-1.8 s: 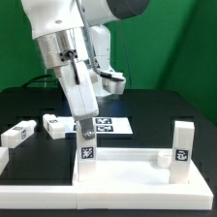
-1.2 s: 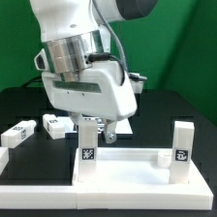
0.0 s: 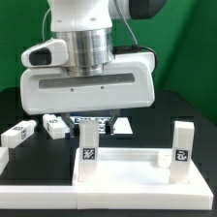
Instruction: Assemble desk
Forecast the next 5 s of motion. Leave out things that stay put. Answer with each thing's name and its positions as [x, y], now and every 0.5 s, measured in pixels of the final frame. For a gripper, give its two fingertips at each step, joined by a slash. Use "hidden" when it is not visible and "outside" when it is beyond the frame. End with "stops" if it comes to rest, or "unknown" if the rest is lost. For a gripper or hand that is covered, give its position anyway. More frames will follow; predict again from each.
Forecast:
white desk top: [131, 171] [131, 171] [131, 171] [131, 171] [131, 171] [131, 171] [131, 171] [128, 169] [127, 167] [128, 169] [128, 169]
white desk leg: [88, 151] [87, 151] [89, 151] [88, 151] [88, 151] [88, 151] [87, 151] [83, 149] [82, 148] [84, 149] [85, 151]
white desk leg: [182, 152] [182, 152] [182, 152] [182, 152] [182, 152] [182, 152] [182, 152] [178, 151] [176, 150] [177, 151] [178, 150]
gripper: [75, 137]/[109, 134] [76, 134]/[93, 135] [83, 132]/[88, 137] [80, 132]/[92, 138] [73, 134]/[106, 137] [69, 140]/[109, 135] [78, 138]/[97, 137] [73, 136]/[88, 139] [70, 135]/[83, 139] [77, 117]/[106, 122] [86, 107]/[117, 111]

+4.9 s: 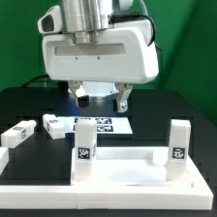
white desk top: [128, 169] [128, 169] [128, 169] [128, 169] [128, 169] [128, 169] [128, 169] [128, 169] [129, 169] [129, 169] [124, 167]
white desk leg: [85, 151] [85, 151] [85, 151] [85, 151] [85, 151] [85, 151] [85, 151] [85, 151] [86, 151] [86, 151] [91, 151]
white desk leg: [178, 150] [178, 150] [178, 150] [178, 150] [178, 150] [178, 150] [178, 150] [178, 150] [179, 150] [179, 150] [175, 144]
gripper: [85, 107]/[117, 111] [94, 108]/[121, 113] [124, 115]/[144, 122] [125, 116]/[140, 123] [127, 130]/[136, 139] [119, 133]/[126, 143] [120, 148]/[125, 162] [122, 151]/[126, 161] [124, 154]/[124, 156] [124, 154]/[124, 156] [108, 151]/[109, 152]

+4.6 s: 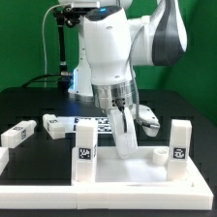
white desk top: [129, 169] [123, 166] [120, 163] [126, 160] [131, 157] [114, 151] [97, 150] [99, 156] [106, 158] [122, 165] [129, 168]
white desk leg: [86, 151] [92, 151] [102, 149] [135, 143] [168, 136] [156, 125] [140, 117] [137, 120] [142, 121] [158, 128] [166, 131]
white desk leg: [179, 150] [174, 143] [167, 135] [152, 125] [137, 115] [105, 111] [70, 111] [62, 117] [66, 120] [80, 127] [88, 130]
gripper: [124, 154]/[124, 156] [107, 151]/[108, 152] [103, 151]/[104, 151] [92, 151]/[95, 151] [93, 155]/[95, 155] [83, 155]/[85, 154] [79, 158]/[80, 156] [91, 168]/[91, 166] [103, 171]/[103, 169] [115, 177]/[115, 176] [133, 186]/[133, 184]

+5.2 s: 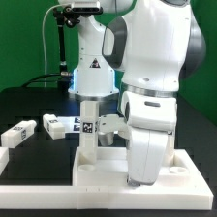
gripper: [133, 184]/[133, 183] [132, 191]/[130, 178] [132, 194]/[129, 175] [132, 183]/[130, 165] [125, 119]/[128, 109] [108, 108]/[124, 101] [83, 91]/[108, 87] [75, 89]/[99, 85] [70, 91]/[93, 85] [53, 97]/[78, 91] [50, 100]/[74, 94]

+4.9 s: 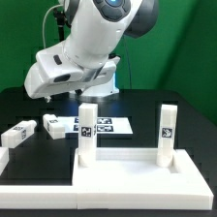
white desk top: [130, 171] [130, 171] [128, 170] [126, 168] [126, 168] [131, 171] stops
white desk leg: [167, 134] [167, 134] [163, 132] [158, 130] [158, 130] [168, 135] stops
white desk leg: [87, 133] [87, 133] [85, 133] [81, 133] [82, 133] [89, 133] stops
gripper: [50, 100]/[75, 94] [38, 111]/[64, 106] [40, 115]/[65, 110] [40, 113]/[66, 109] [41, 112]/[67, 109] [46, 111]/[72, 107] [43, 109]/[68, 105] [39, 116]/[64, 112] [39, 117]/[64, 112] [39, 119]/[64, 114] [37, 123]/[62, 119]

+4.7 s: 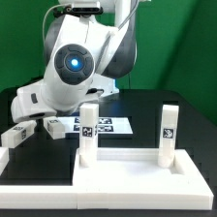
white desk leg: [54, 126] [52, 127] [50, 127] [49, 126] [51, 118] [57, 100] [75, 85] [98, 67] [120, 56] [148, 66] [171, 83]
gripper: [39, 119]/[64, 114] [35, 124]/[60, 121] [40, 124]/[55, 121] [42, 123]/[53, 122] [44, 112]/[56, 110] [46, 96]/[57, 93] [70, 76]/[82, 75] [76, 69]/[89, 69] [123, 43]/[139, 43] [124, 53]/[141, 53] [168, 77]/[187, 77]

